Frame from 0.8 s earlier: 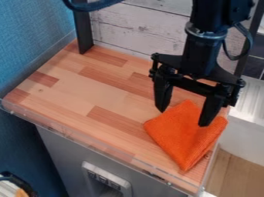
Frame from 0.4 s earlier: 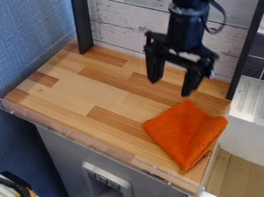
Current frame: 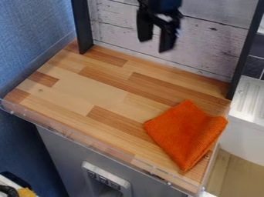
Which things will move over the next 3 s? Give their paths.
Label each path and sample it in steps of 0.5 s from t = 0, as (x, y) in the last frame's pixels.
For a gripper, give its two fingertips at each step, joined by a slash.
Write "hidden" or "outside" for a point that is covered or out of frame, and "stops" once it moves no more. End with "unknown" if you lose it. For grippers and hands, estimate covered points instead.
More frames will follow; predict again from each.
black robot gripper: (144, 41)/(164, 52) (109, 22)/(117, 31) (93, 14)/(98, 21) (88, 10)/(92, 18) (85, 10)/(89, 18) (84, 13)/(88, 20) (86, 15)/(90, 23)

